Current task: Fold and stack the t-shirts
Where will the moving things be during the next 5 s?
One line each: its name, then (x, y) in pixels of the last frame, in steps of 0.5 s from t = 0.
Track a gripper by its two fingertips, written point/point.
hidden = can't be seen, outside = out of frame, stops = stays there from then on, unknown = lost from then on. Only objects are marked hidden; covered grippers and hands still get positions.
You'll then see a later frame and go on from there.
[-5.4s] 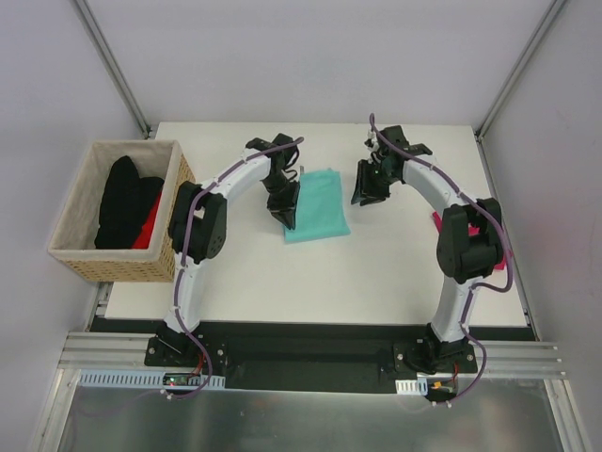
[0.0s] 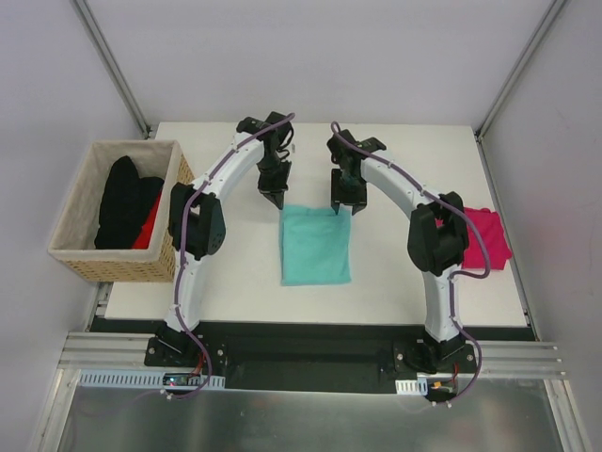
teal t-shirt: (315, 245) (315, 243) (315, 242) (316, 240) (316, 239) (316, 237) (316, 236) (316, 234) stops
robot's left gripper: (281, 207)/(282, 207) (280, 210)/(282, 210) (276, 222)/(283, 222) (279, 222)/(286, 222) (285, 215)/(291, 214) (286, 219)/(292, 218) (282, 229)/(288, 229) (285, 223)/(291, 222) (285, 222)/(291, 222) (287, 225)/(289, 225) (290, 225)/(290, 225)

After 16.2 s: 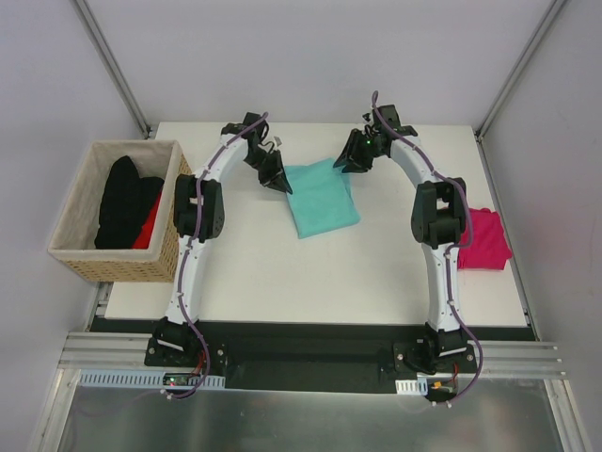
teal t-shirt: (321, 197) (320, 200) (319, 202) (318, 205) (317, 208) (316, 211) (316, 214) (315, 216) (314, 219) (313, 222) (312, 225)
robot's left gripper: (292, 192)/(292, 192) (291, 192)/(292, 192) (290, 193)/(291, 193) (283, 182)/(283, 182) (279, 180)/(280, 180) (276, 185)/(276, 185) (272, 210)/(272, 210) (261, 240)/(263, 239) (251, 249)/(255, 249) (261, 231)/(264, 231) (267, 227)/(270, 227)
robot's right gripper: (335, 166)/(343, 170) (329, 172)/(335, 176) (327, 173)/(327, 173) (332, 169)/(332, 169) (332, 176)/(332, 176) (333, 180)/(333, 180) (332, 204)/(332, 204) (325, 226)/(325, 226) (315, 243)/(324, 244) (314, 217)/(325, 217) (318, 228)/(329, 228)

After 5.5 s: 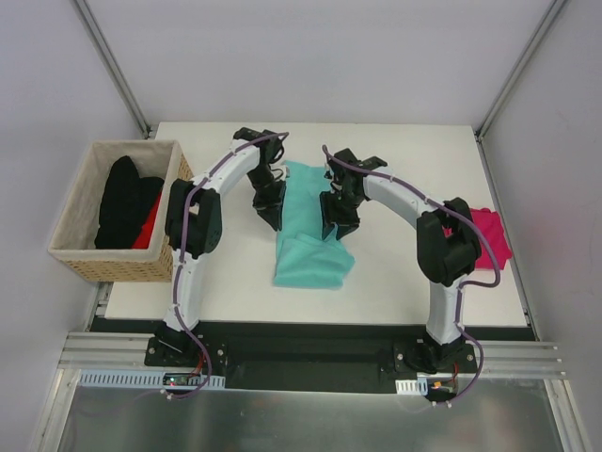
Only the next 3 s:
robot's left gripper: (278, 230)/(281, 229) (287, 237)/(290, 237) (287, 243)/(292, 242) (285, 244)/(293, 243) (286, 244)/(291, 243) (288, 245)/(288, 245) (286, 234)/(287, 234)
robot's right gripper: (324, 238)/(336, 238) (334, 249)/(347, 249) (339, 257)/(352, 257) (340, 255)/(354, 255) (338, 258)/(351, 258) (340, 255)/(340, 255) (331, 230)/(331, 230)

